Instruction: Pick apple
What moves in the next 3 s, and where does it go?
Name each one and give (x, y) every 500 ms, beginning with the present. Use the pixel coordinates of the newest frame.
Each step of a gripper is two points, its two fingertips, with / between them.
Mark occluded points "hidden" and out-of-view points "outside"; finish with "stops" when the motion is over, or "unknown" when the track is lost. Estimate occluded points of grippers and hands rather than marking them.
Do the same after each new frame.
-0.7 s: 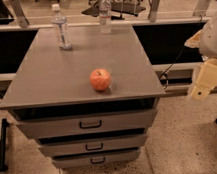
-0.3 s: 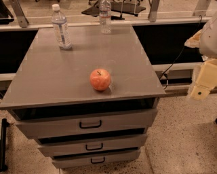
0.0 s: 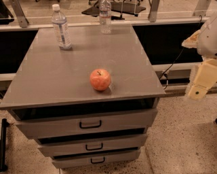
red apple: (100, 80) (100, 80) (100, 80) (100, 80) (100, 80) (100, 78) (100, 74)
robot gripper: (189, 100)/(182, 45) (156, 99)/(151, 51) (127, 96)/(124, 53) (111, 94)/(111, 56) (102, 93)/(103, 62) (97, 90)/(99, 67) (96, 83)/(98, 65)

